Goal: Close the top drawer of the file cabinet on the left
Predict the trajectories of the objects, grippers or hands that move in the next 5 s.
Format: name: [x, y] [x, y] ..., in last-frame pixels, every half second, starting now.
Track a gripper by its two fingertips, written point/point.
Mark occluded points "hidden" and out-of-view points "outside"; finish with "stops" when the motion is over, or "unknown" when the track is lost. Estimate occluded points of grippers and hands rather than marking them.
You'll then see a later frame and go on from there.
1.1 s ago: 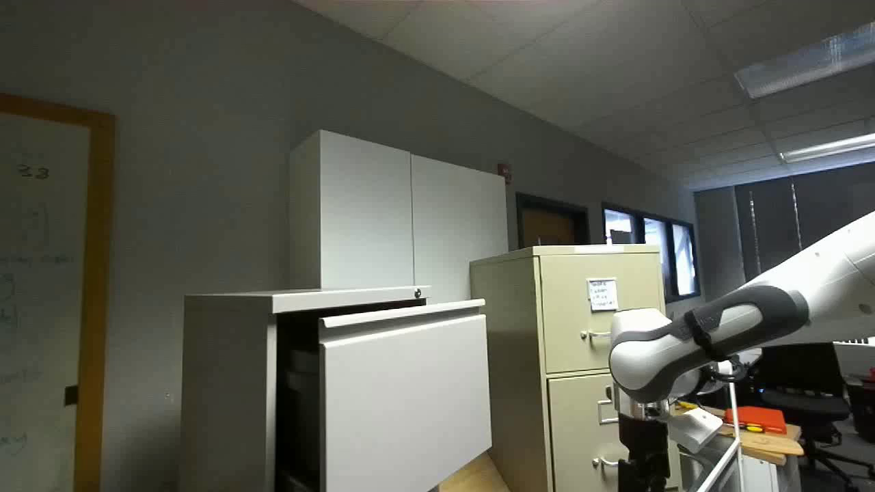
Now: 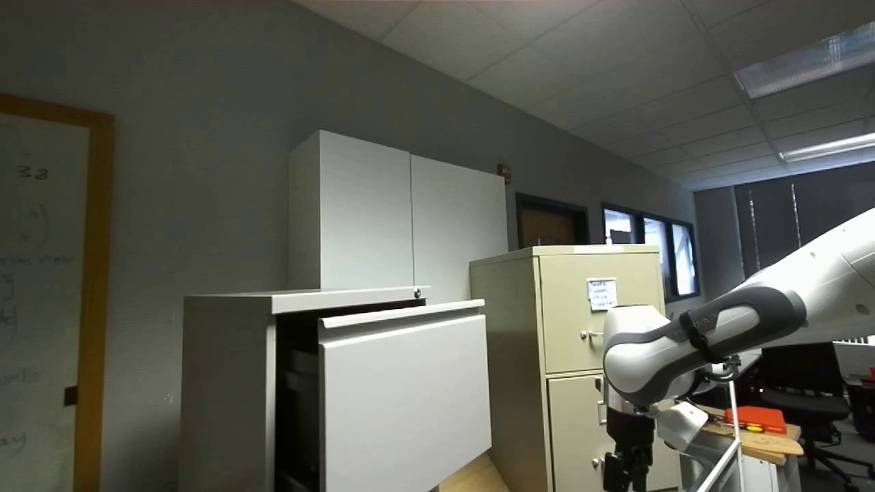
light gray cabinet drawer: [386, 396] [386, 396] [386, 396] [386, 396] [386, 396] [386, 396] [383, 396] [370, 393] [354, 389] [347, 388] [339, 387]
gripper: outside [582, 454]/[568, 482] [531, 408]/[523, 429] [497, 354]/[496, 356] [478, 325]/[478, 326] [456, 322]/[456, 322] [436, 320]/[436, 320] [421, 319]/[421, 319] [405, 318]/[404, 318] [399, 320]/[399, 320] [395, 321]/[395, 321]

